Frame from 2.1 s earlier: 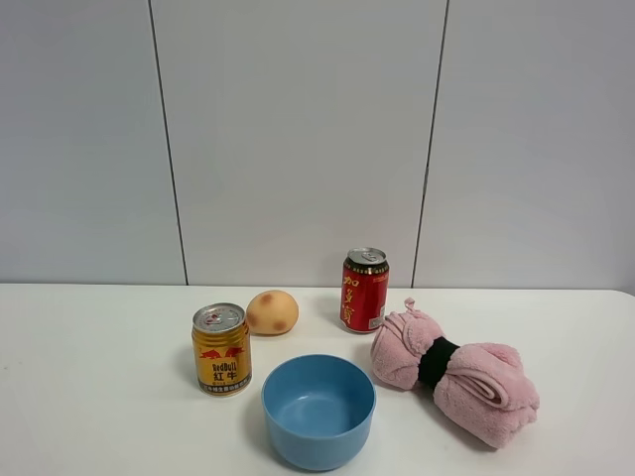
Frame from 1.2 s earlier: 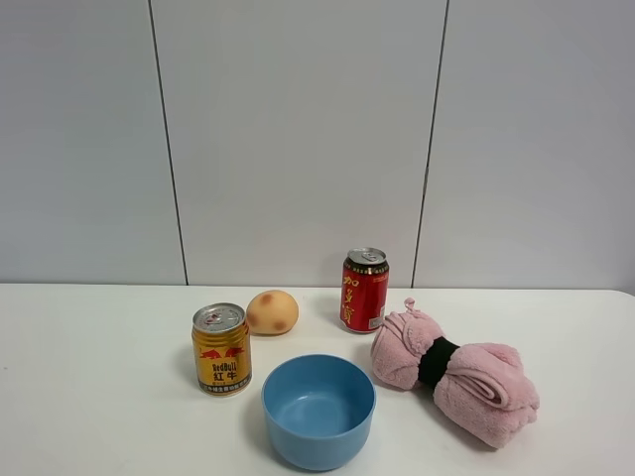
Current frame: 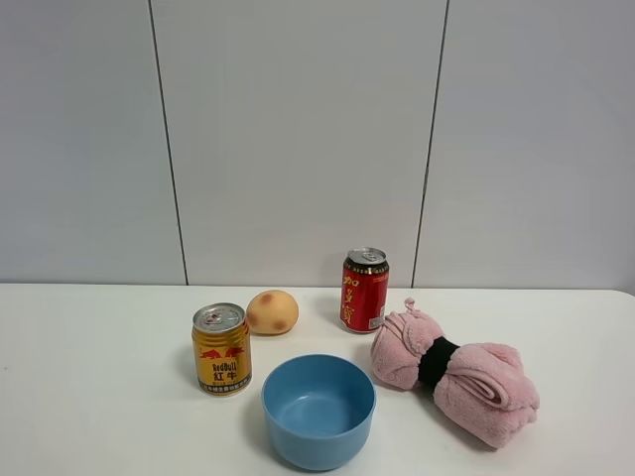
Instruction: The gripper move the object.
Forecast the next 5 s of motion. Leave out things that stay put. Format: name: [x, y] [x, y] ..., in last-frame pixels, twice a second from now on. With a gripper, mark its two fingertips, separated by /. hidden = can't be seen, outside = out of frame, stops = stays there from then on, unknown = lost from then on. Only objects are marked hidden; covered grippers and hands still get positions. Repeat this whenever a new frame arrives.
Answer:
black robot gripper: outside outside outside [290, 91]/[239, 96] [376, 193]/[317, 185] [416, 221]/[355, 205] [411, 242]/[354, 218] [406, 244]/[350, 221] [408, 260]/[356, 235] [404, 287]/[354, 261] [402, 297]/[353, 272]

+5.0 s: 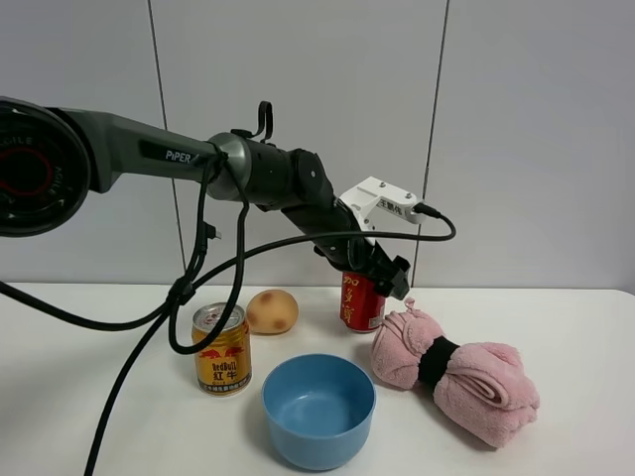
red drink can: [364, 291] [364, 291] [366, 291] [366, 274] [353, 231] [301, 173] [250, 115] [190, 205] [168, 325] [147, 352] [158, 358]
black robot gripper: [402, 297]/[353, 272] [402, 300]/[353, 276] [398, 300]/[357, 282] [394, 279]/[359, 266] [382, 238]/[346, 224] [336, 182]/[296, 168] [290, 126]/[245, 112] [235, 219]/[190, 203] [215, 337]/[175, 316] [194, 358]/[155, 337] [204, 363]/[163, 343]

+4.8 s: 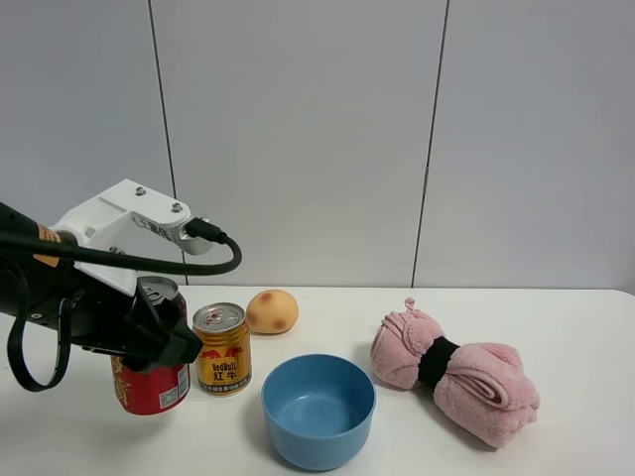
red drink can: [149, 346] [176, 383] [195, 391] [192, 386] [190, 389] [192, 404] [192, 403] [191, 398] [190, 403] stops
black robot gripper: [195, 353]/[156, 333] [221, 385]/[179, 364] [228, 398]/[196, 376] [184, 419]/[215, 386] [150, 444]/[227, 401] [137, 474]/[226, 424] [137, 474]/[226, 423] [139, 463]/[228, 415] [144, 437]/[234, 396] [186, 304]/[209, 285] [155, 163]/[125, 161]

